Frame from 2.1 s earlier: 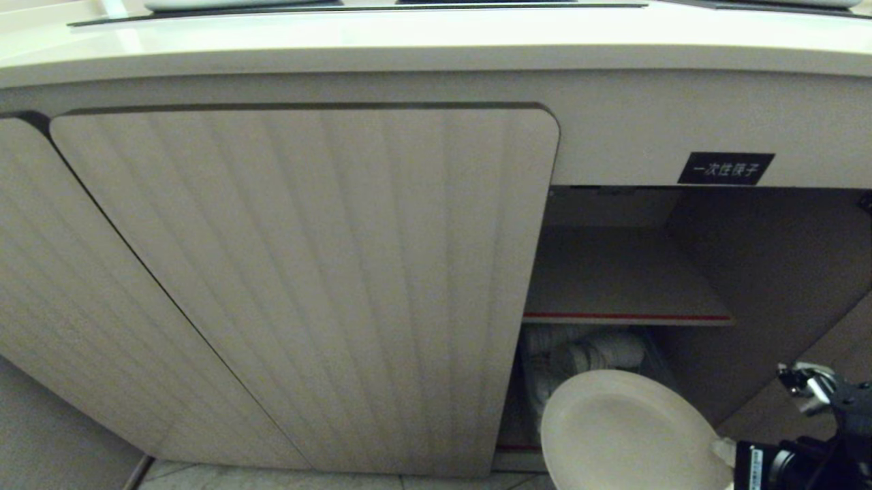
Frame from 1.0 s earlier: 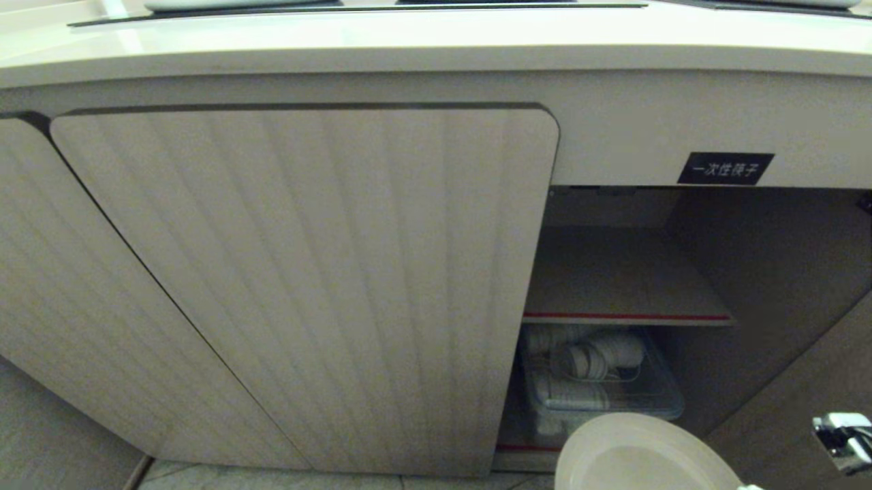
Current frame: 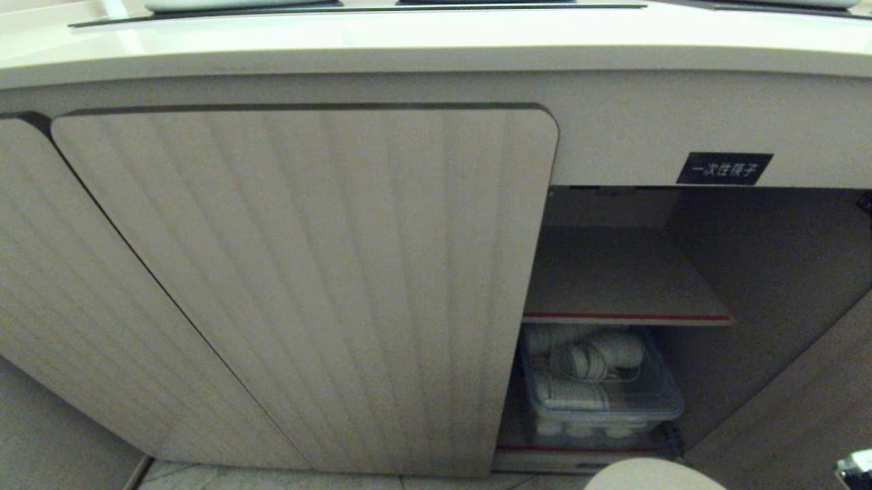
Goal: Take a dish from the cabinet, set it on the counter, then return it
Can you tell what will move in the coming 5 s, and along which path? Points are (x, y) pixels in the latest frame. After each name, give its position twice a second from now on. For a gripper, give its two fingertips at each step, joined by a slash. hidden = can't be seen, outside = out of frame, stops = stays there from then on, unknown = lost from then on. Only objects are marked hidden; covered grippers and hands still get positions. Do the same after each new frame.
beige plate: (677, 489) (678, 489) (675, 489) (668, 489) (662, 489) stops

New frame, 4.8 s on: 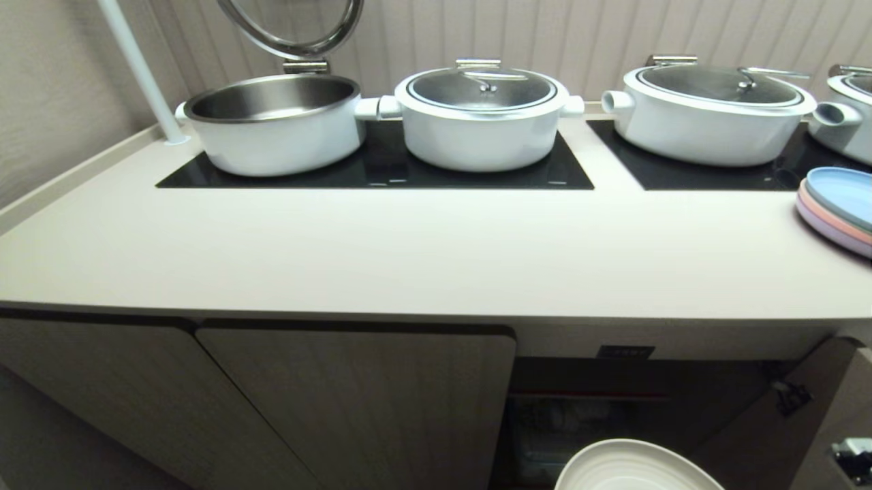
beige plate: (657, 489) (657, 489) (656, 489) (655, 489) (654, 489) (654, 489) (648, 488) (641, 486) (631, 479) (605, 440) (568, 400)
robot's right gripper: outside outside outside outside outside outside outside outside outside (702, 448)/(704, 448) (646, 383)/(648, 384)

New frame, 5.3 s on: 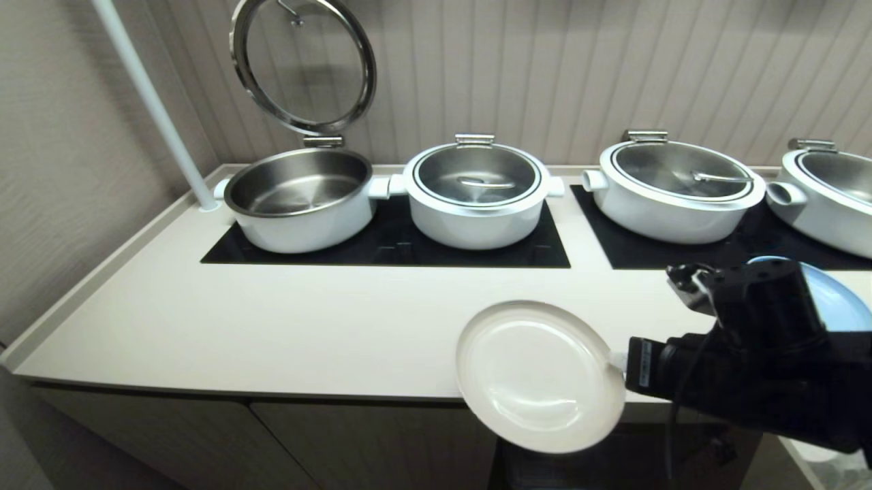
beige plate: (542, 377) (490, 325) (469, 320) (470, 327) (472, 330) (474, 334) stops
robot's right gripper: (616, 363)/(618, 364) (557, 317)/(559, 317) (531, 314)/(533, 315) (530, 323)/(532, 323) (532, 324)/(534, 325) (534, 329)/(536, 330) (535, 331)/(536, 331) (520, 325)/(554, 333) (517, 318)/(564, 329) (531, 305)/(589, 310) (544, 296)/(598, 302)

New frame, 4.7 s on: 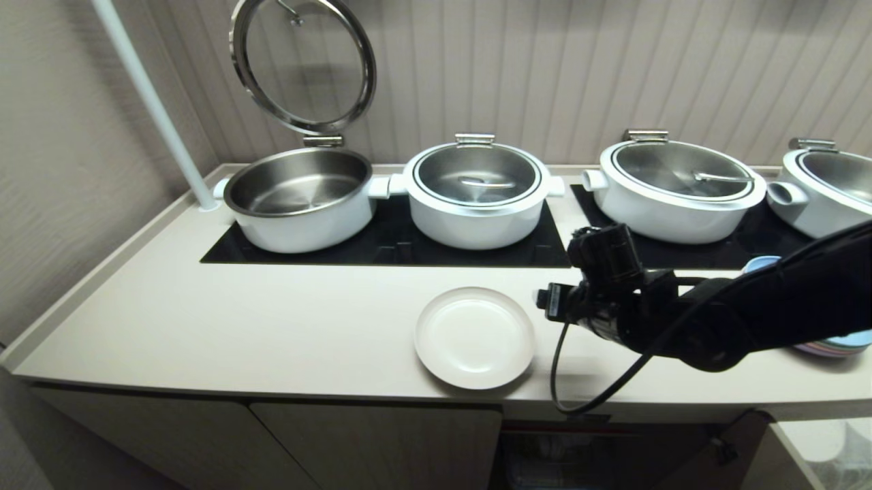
robot's right gripper: (537, 300)/(596, 306) (555, 292)/(590, 295) (587, 281)/(590, 281) (641, 279)/(643, 279) (723, 302)/(726, 302) (809, 362)/(812, 362) (854, 441)/(858, 441) outside outside outside outside

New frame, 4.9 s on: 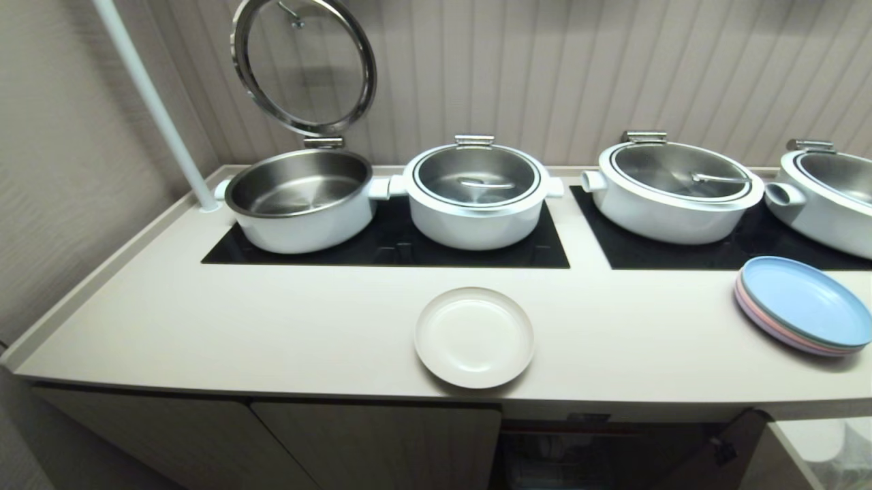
beige plate: (474, 338) (476, 338) (502, 340) (549, 340) (588, 339) (600, 339) stops
robot's right gripper: outside outside outside outside outside outside outside outside outside outside (809, 287)/(812, 287)

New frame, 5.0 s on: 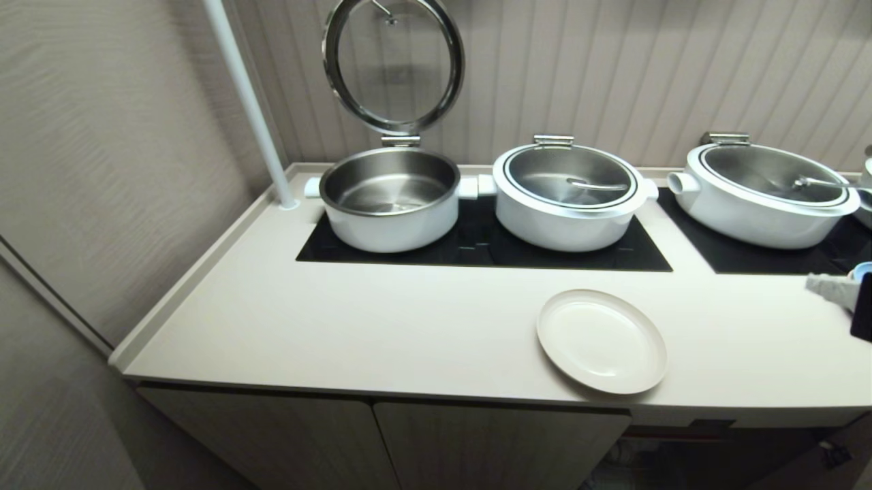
robot's right gripper: (809, 287)/(812, 287) (757, 352)/(760, 352) (707, 361)/(710, 361) (681, 334)/(683, 334) (670, 336)/(688, 337) (651, 339)/(698, 343) (632, 330)/(687, 335) (623, 328)/(681, 331) (614, 332)/(674, 337) (612, 331)/(671, 337) (624, 330)/(655, 334)

